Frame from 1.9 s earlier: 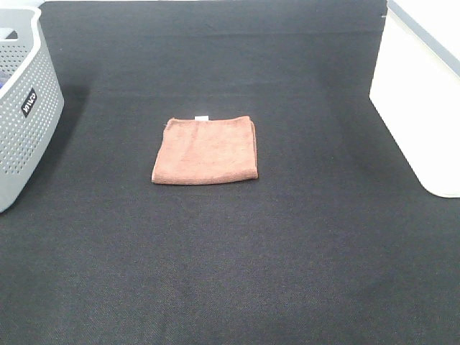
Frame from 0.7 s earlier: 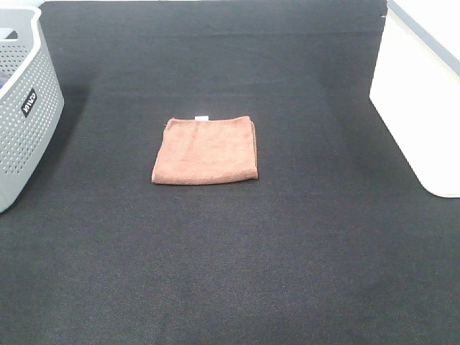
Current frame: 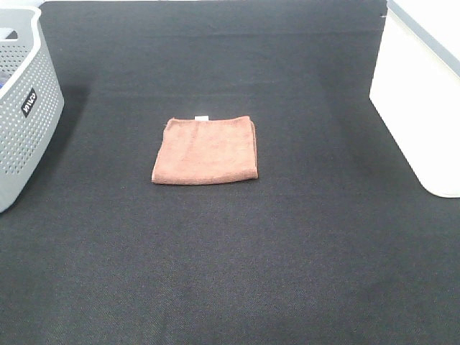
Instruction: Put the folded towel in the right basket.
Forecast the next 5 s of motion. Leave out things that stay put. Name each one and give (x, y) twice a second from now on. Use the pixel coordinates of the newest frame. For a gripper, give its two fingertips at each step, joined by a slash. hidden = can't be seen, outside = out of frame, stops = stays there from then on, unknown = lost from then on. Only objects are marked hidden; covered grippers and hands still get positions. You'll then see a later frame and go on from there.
black robot gripper: outside outside outside outside outside outside outside outside (249, 111)/(283, 116) (238, 141)/(269, 149) (229, 146)/(257, 154)

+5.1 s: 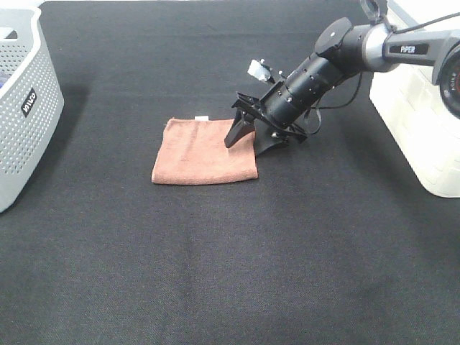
folded orange towel: (206, 151) (206, 150) (225, 128) (271, 44) (365, 11) (433, 19) hidden hidden hidden hidden hidden
black robot gripper: (228, 146)/(256, 154) (235, 149)/(238, 148) (242, 99)/(245, 99) outside outside outside outside outside outside outside outside

